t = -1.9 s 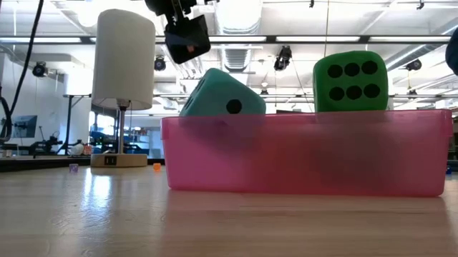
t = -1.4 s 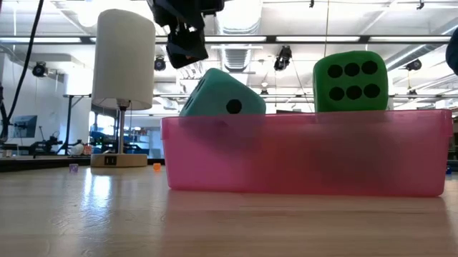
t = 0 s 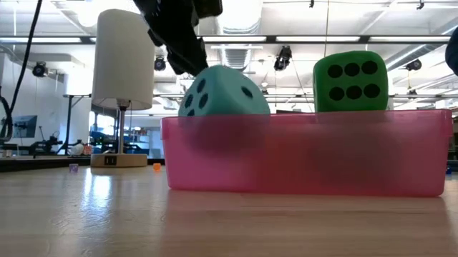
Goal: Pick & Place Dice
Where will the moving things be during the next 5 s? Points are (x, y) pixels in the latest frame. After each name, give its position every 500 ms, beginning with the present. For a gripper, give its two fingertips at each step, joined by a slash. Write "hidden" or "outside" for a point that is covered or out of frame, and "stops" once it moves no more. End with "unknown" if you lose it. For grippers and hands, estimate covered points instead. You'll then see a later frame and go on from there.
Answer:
large teal foam die: (224, 108) (226, 120) (228, 132) (229, 141) stops
robot's left gripper: (209, 80)/(206, 70) (212, 74)/(207, 61) (221, 51)/(218, 37) (198, 32)/(197, 20) (178, 49)/(179, 40) (176, 58)/(179, 52) (185, 57)/(189, 50) (184, 58)/(189, 51) stops
robot's right gripper: outside outside outside outside outside outside (296, 3)/(310, 16) (297, 7)/(311, 21) (296, 6)/(309, 21) (292, 9)/(305, 24) (306, 22)/(315, 34)

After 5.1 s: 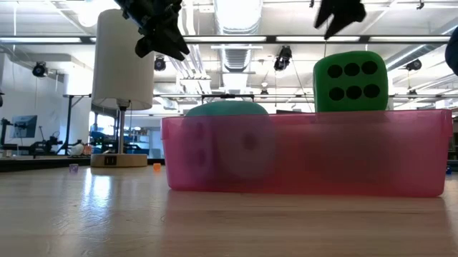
robot's right gripper: (316, 28)/(324, 38) (353, 54)/(359, 62) (400, 83)/(404, 92) (425, 125)/(433, 129) (429, 155)/(439, 155) (450, 173)/(457, 169) (451, 175)/(454, 173) (450, 175)/(451, 174) (402, 151)/(405, 151) (355, 102)/(357, 103) (321, 57)/(323, 59)

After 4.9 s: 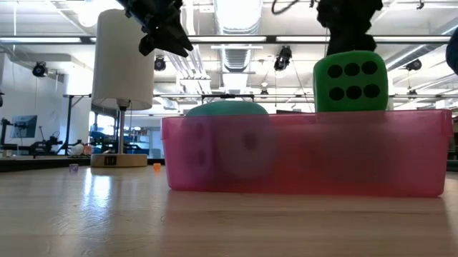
small blue die: hidden hidden hidden hidden hidden hidden (378, 23) (374, 24) (368, 37) (368, 84) (330, 155)
robot's right gripper: (327, 63)/(329, 65) (303, 30)/(303, 33) outside/(302, 2) outside outside (395, 1)/(386, 9) (388, 27)/(379, 34) (381, 20)/(370, 30) (384, 17)/(357, 41) (385, 49)/(362, 68) (370, 27)/(350, 47)

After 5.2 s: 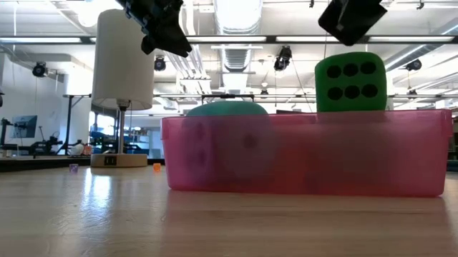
small purple die: (74, 168) (74, 168) (74, 168) (74, 168) (74, 168) (72, 168) (65, 168) (63, 168) (63, 166) (68, 163) hidden
robot's left gripper: (187, 56)/(190, 52) (185, 58)/(189, 53) (150, 82)/(153, 78) (100, 130)/(106, 128) (76, 158)/(82, 158) (72, 164)/(77, 165) (62, 171)/(68, 172) (58, 171)/(67, 172) (55, 172)/(63, 172) (59, 169)/(63, 169) (139, 113)/(142, 112)
robot's right gripper: (362, 2)/(345, 23) outside outside outside outside stops

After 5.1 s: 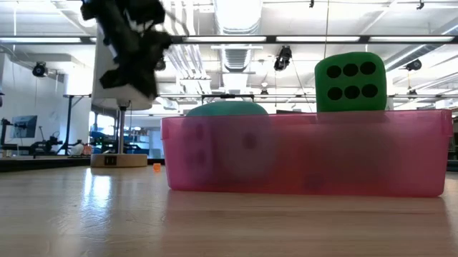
robot's left gripper: (153, 100)/(155, 98) (199, 57)/(200, 53) (211, 97)/(211, 94) (220, 121)/(221, 117) (217, 125)/(216, 119) (217, 120)/(215, 115) (178, 112)/(178, 109) (153, 150)/(153, 150) (160, 162)/(160, 163) (170, 154)/(171, 154) (174, 150)/(178, 149)

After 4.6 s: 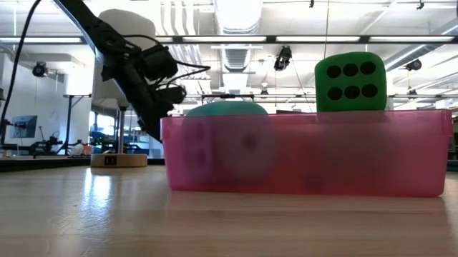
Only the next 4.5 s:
robot's left gripper: (174, 150)/(176, 150) (174, 151)/(178, 149) (177, 159)/(180, 158) (177, 159)/(180, 158) (176, 161)/(180, 161) (176, 164)/(179, 165) (176, 170)/(178, 170) (178, 160)/(179, 160) (199, 110)/(199, 108) (210, 115)/(210, 112)

